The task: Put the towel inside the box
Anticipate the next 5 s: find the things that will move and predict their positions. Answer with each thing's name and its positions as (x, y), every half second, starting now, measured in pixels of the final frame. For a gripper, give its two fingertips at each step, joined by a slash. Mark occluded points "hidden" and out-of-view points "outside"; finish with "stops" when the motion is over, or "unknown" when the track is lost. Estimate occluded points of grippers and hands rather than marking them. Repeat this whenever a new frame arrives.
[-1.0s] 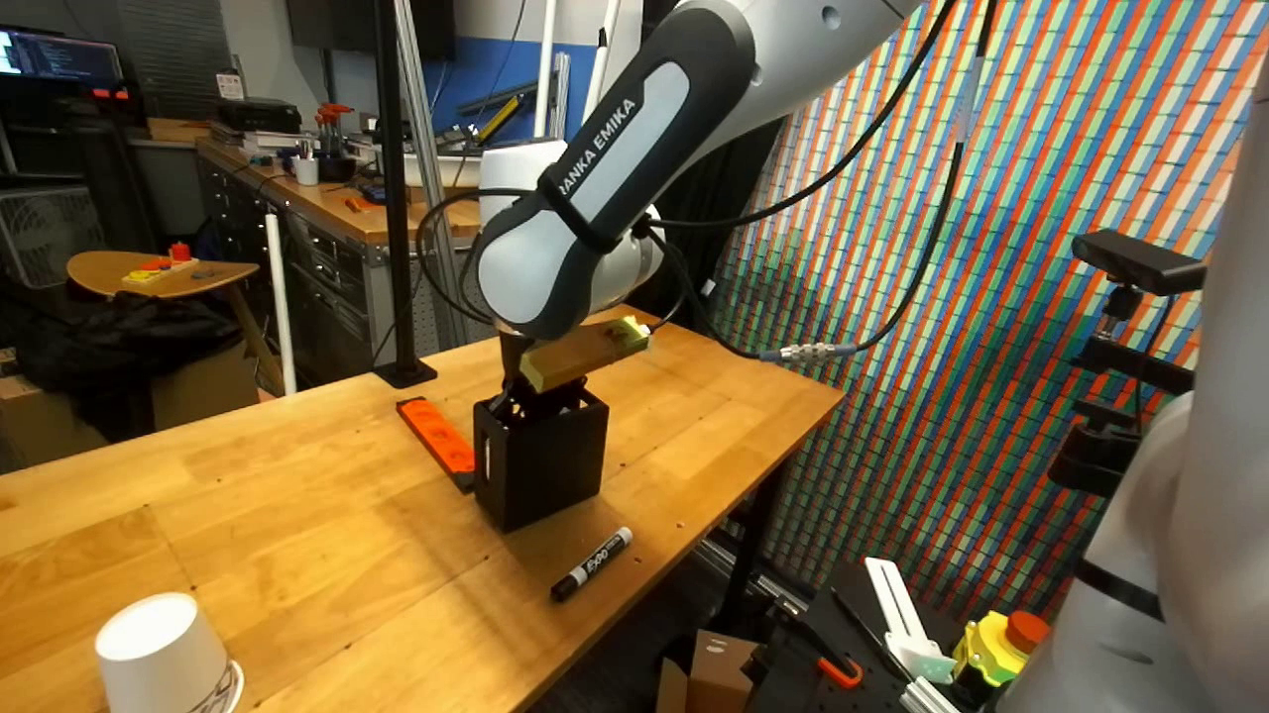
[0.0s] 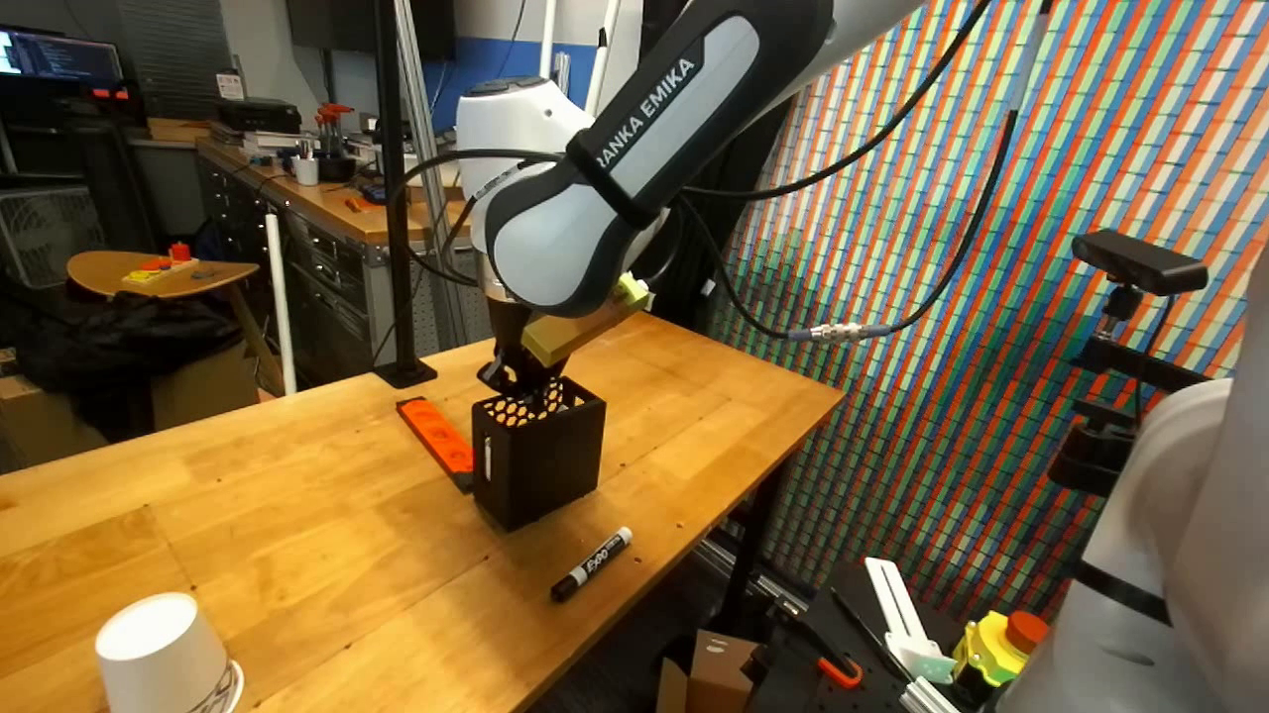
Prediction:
gripper: (537, 408)/(535, 409) (550, 385)/(548, 386) (564, 377)/(562, 379) (563, 388)/(561, 389) (571, 393)/(569, 394) (562, 409)/(561, 410) (557, 422)/(555, 424) (539, 440)/(537, 441) (533, 447)/(531, 448) (523, 442)/(521, 443) (521, 444)/(519, 445)

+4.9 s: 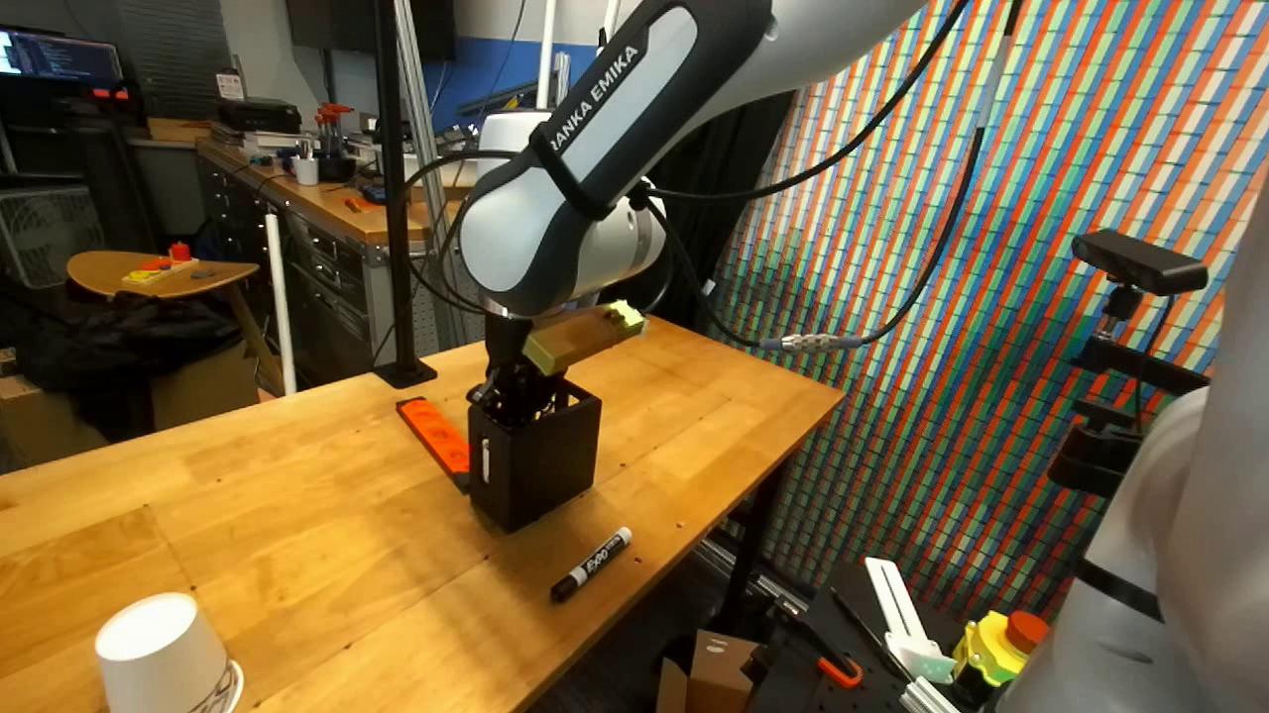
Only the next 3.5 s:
gripper: (521, 442)/(519, 443) (524, 450)/(522, 451) (525, 460)/(523, 461) (531, 459)/(529, 460) (531, 437)/(529, 438) (545, 378)/(543, 378) (551, 336)/(542, 336) (566, 335)/(546, 335)

